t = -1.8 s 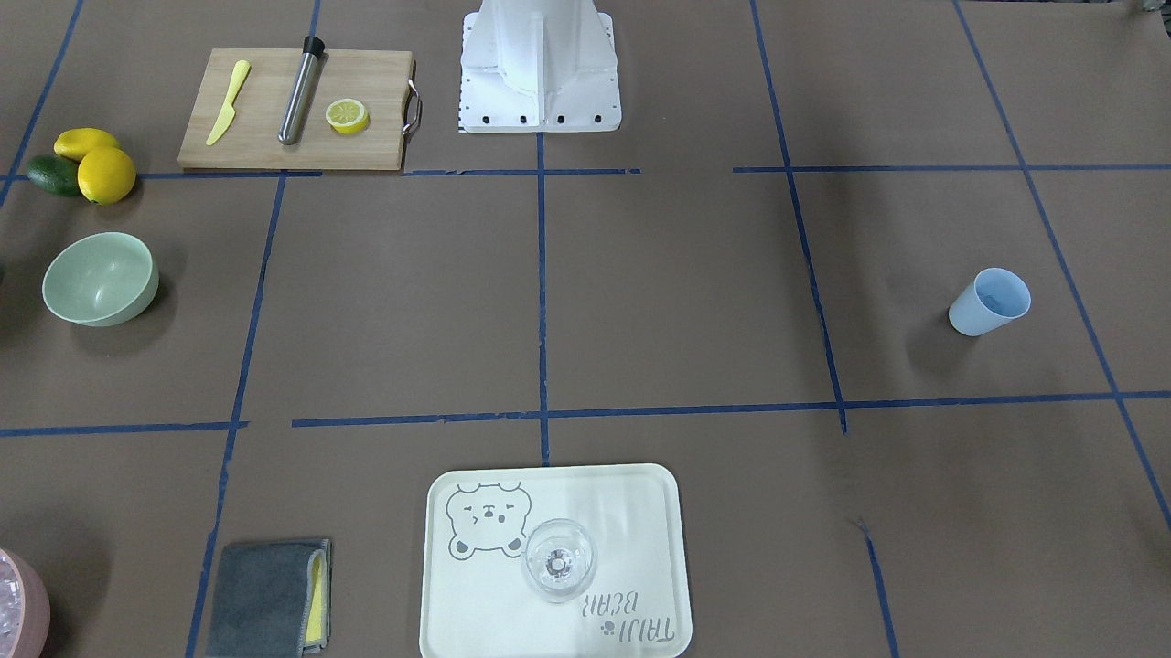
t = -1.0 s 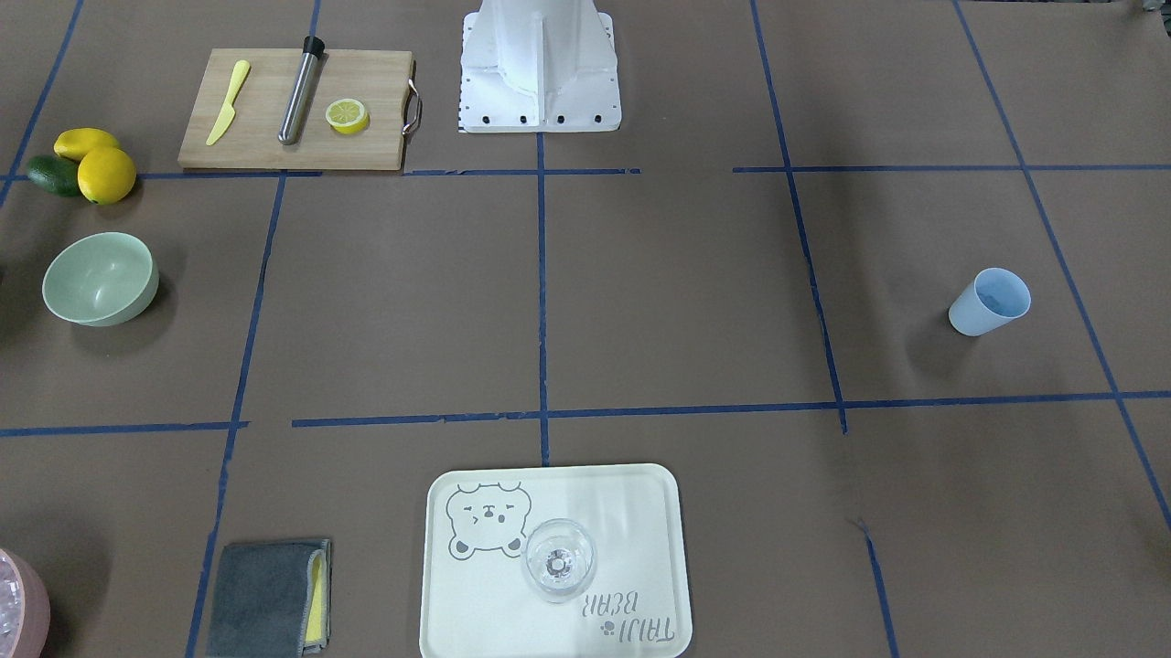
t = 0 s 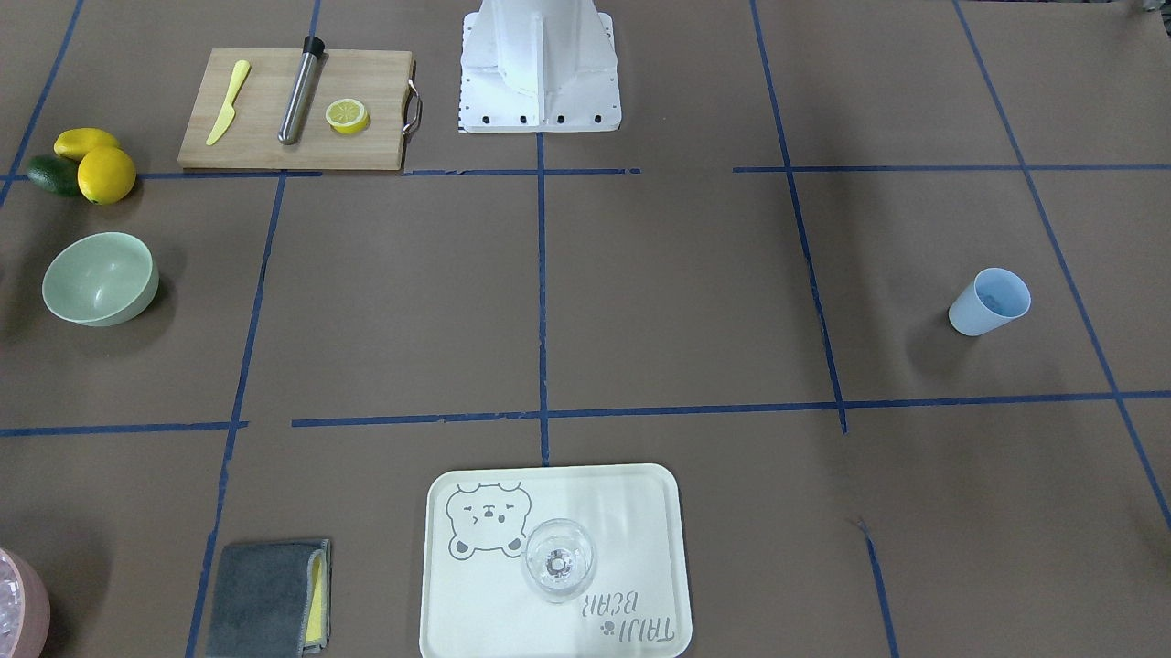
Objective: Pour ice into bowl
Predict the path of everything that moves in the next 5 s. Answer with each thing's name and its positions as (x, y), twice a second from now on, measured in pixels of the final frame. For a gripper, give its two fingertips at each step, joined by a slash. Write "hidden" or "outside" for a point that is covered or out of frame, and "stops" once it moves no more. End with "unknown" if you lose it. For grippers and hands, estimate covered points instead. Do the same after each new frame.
green bowl: (101, 280) (101, 280) (101, 280) (101, 280) (114, 279) (127, 278) (158, 288) (306, 298) (477, 288) (649, 278) (676, 281)
robot's right gripper: outside outside (30, 268)/outside (91, 282)/(23, 304) (93, 289)/(55, 302) (82, 297)/(75, 299) (111, 309)/(108, 311) (259, 326)/(257, 328) (443, 310)/(440, 311) (600, 289)/(598, 290) (646, 290)/(644, 290)

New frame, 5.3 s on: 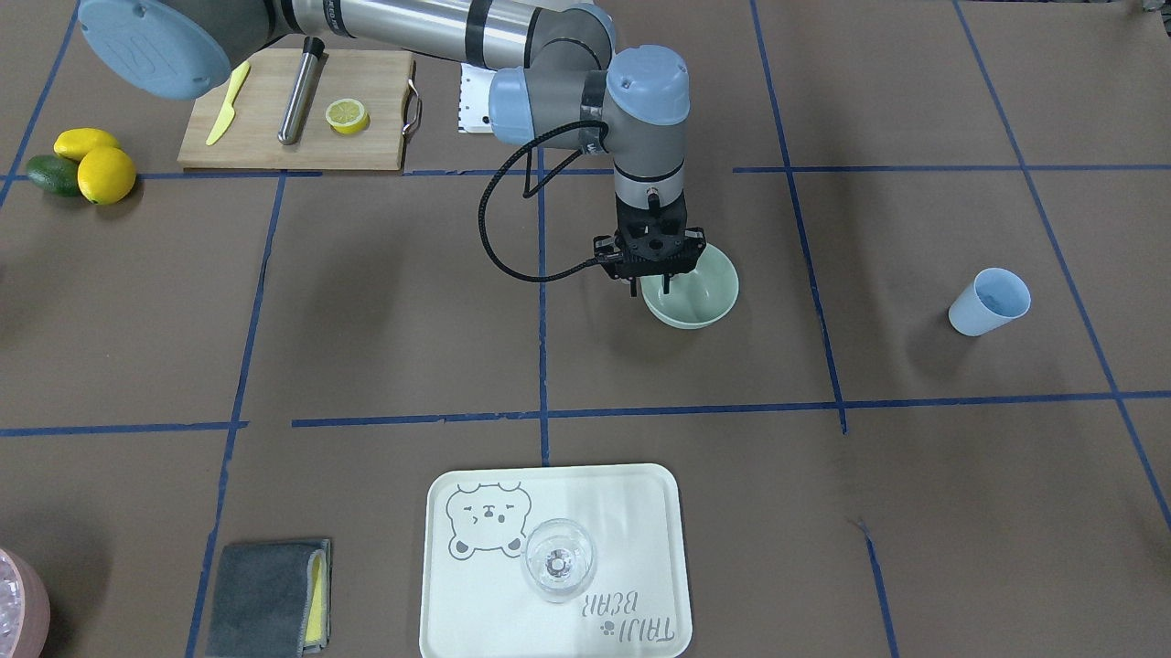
robot's left gripper: outside outside outside outside outside/(1153, 265) (1131, 264)/(1052, 250) (1031, 255)/(970, 250) (1011, 266)/(953, 265) (993, 287)/(932, 281) (1000, 304)/(938, 298) (1023, 318)/(959, 314)
robot's right gripper: (660, 294)/(639, 296) (605, 315)/(535, 329) (369, 332)/(290, 363) (58, 344)/outside outside outside stops

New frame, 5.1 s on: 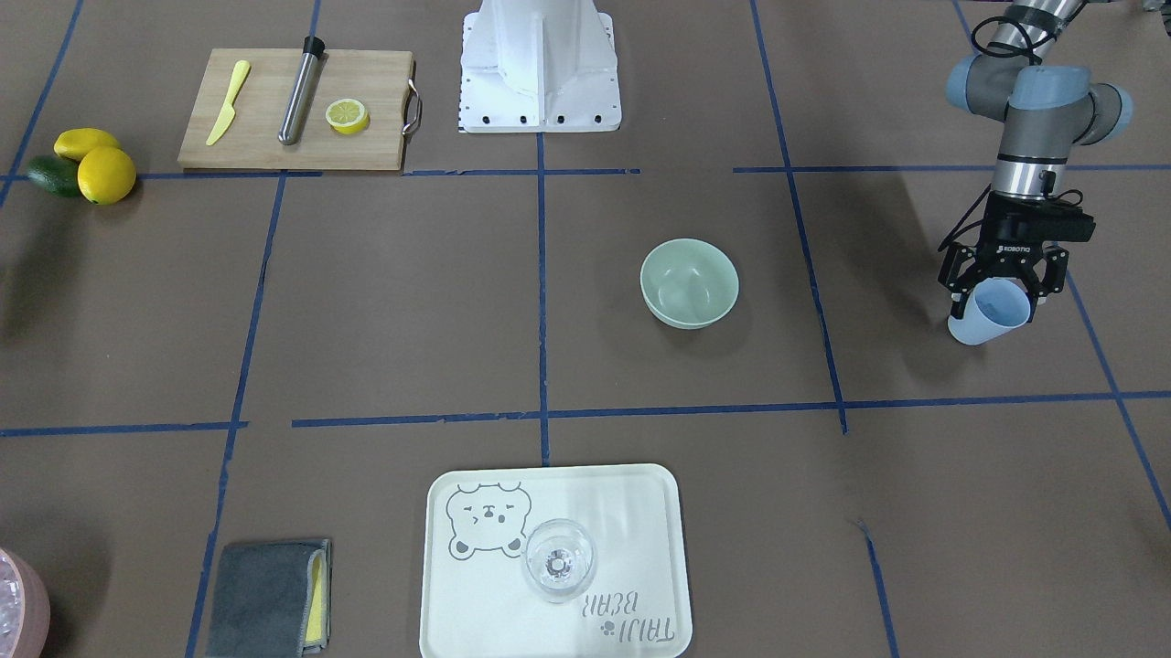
light blue cup: (990, 311) (991, 315) (987, 316) (975, 309) (952, 308) (916, 314) (880, 320) (842, 317) (803, 309) (770, 301) (762, 291)
pile of ice cubes: hidden hidden hidden hidden (952, 310) (915, 314) (878, 317) hidden hidden hidden hidden
robot's left gripper: (1023, 321)/(958, 317) (1017, 329)/(954, 325) (1010, 331)/(957, 328) (990, 327)/(943, 320) (978, 324)/(925, 310) (927, 340)/(871, 322) (907, 333)/(850, 325) (861, 334)/(813, 333) (819, 316)/(791, 322) (771, 295)/(764, 306) (748, 280)/(757, 293)

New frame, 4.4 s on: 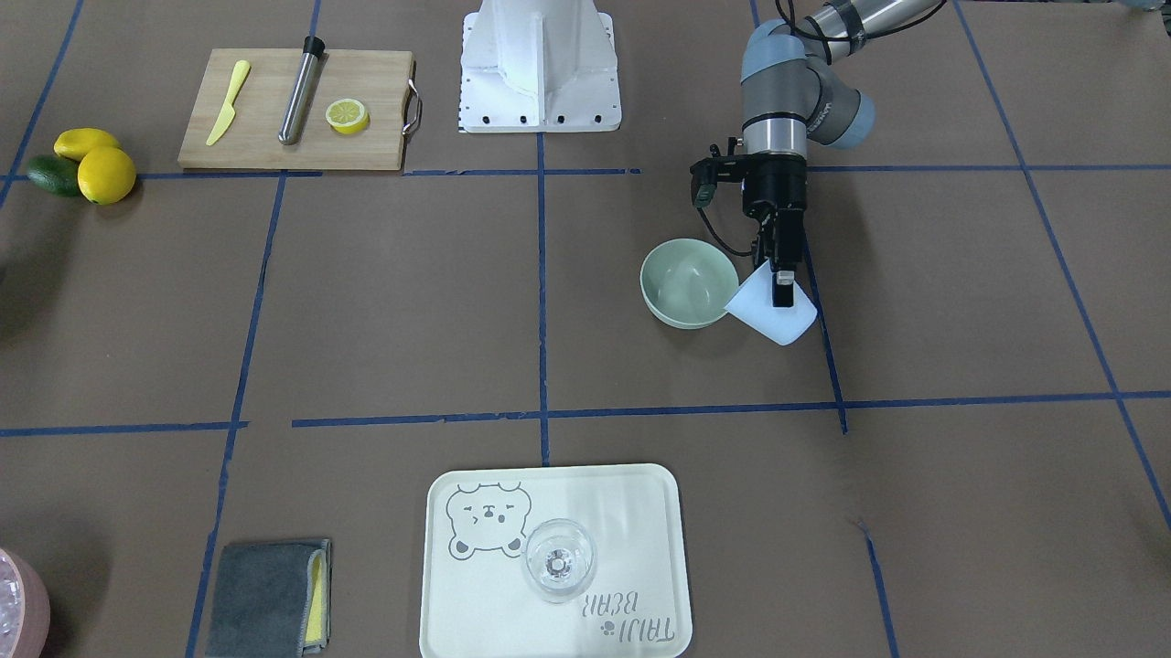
light blue cup: (772, 303) (764, 293) (756, 283) (754, 274) (756, 264) (756, 250) (758, 243) (774, 256) (790, 269) (851, 278) (924, 286)
robot's left gripper: (784, 301)/(771, 311) (750, 281)/(755, 295) (745, 274)/(764, 288) (746, 270)/(773, 283) (747, 261)/(774, 276) (751, 242)/(771, 263) (758, 229)/(748, 254) (763, 248)/(721, 253) (796, 273)/(746, 266) (923, 304)/(871, 294) (968, 302)/(923, 297)

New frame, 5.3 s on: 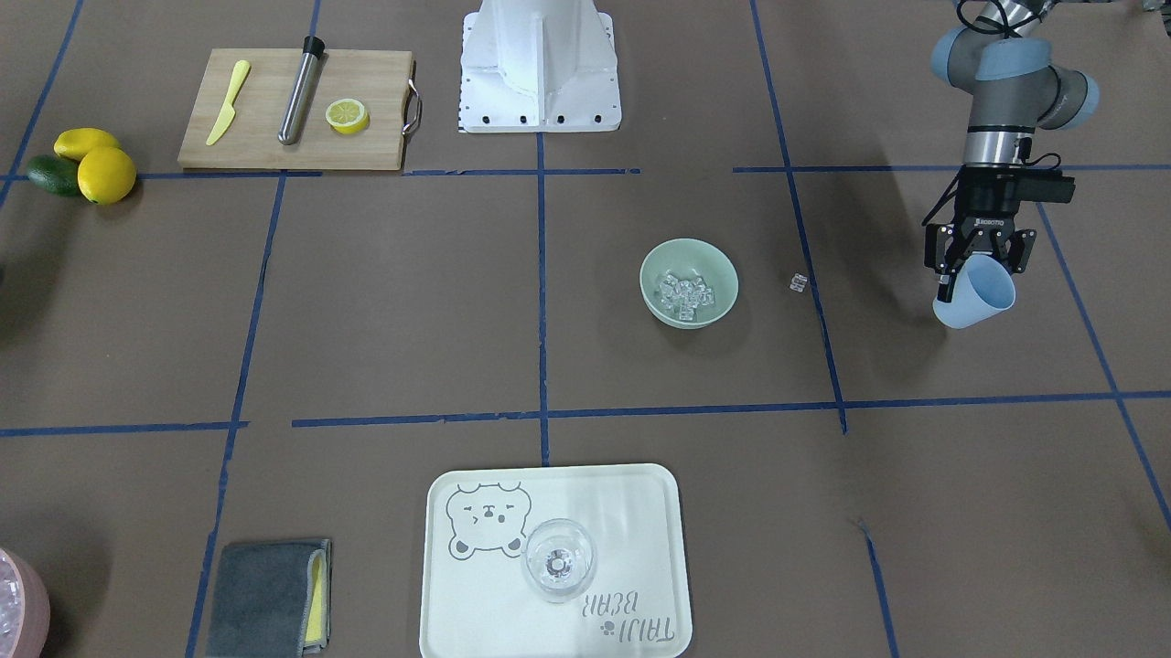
robot's left gripper: (988, 303)/(945, 301) (1003, 297)/(960, 296) (997, 296)/(953, 294) (991, 295)/(946, 292) (998, 289)/(936, 284) (1021, 291)/(953, 282) (1137, 297)/(1053, 288) outside/(1152, 257) outside outside outside
robot's right gripper: outside outside outside outside outside outside outside outside outside (109, 263)/(19, 308) (379, 236)/(302, 273)

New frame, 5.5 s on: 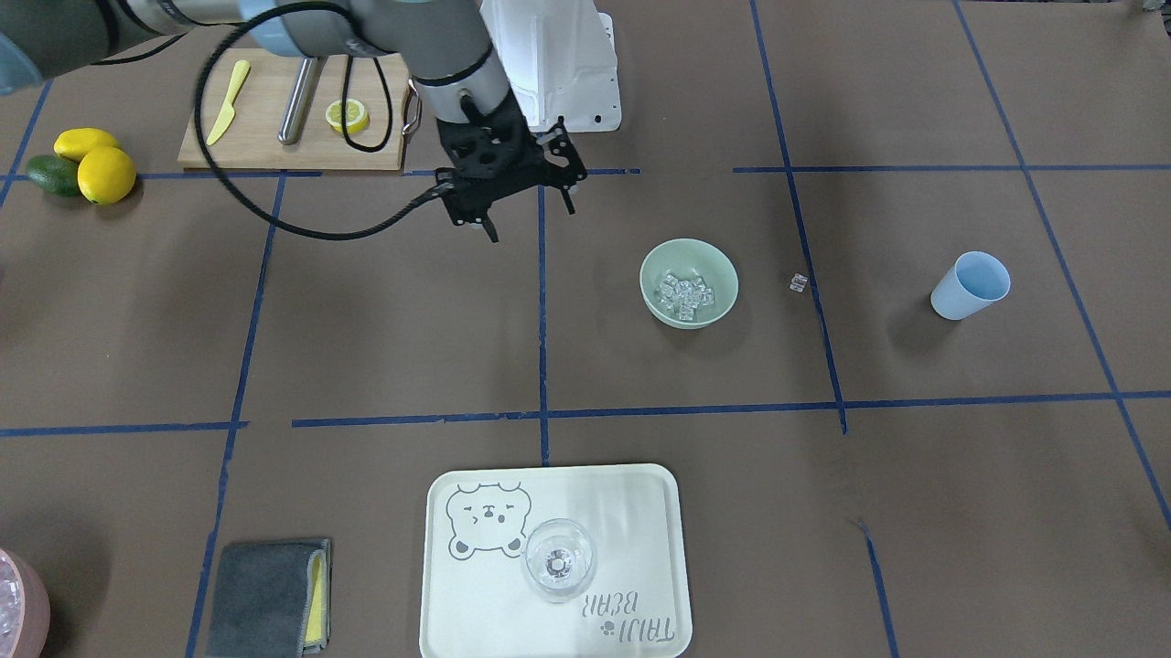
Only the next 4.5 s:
green bowl: (690, 283) (690, 283) (690, 283) (690, 283) (696, 273) (646, 266) (496, 267) (308, 273) (185, 275) (124, 276)
pile of ice cubes: (684, 294) (684, 294) (684, 294) (684, 294) (689, 280) (645, 274) (503, 276) (322, 280) (205, 282) (146, 283)
robot's right gripper: (567, 213)/(496, 240) (663, 247)/(596, 262) (672, 277)/(616, 288) (662, 283)/(626, 289) (652, 284)/(649, 285) (632, 281)/(629, 282) (454, 286)/(450, 287) (205, 297)/(201, 298) (93, 287)/(89, 288) (79, 308)/(76, 310)

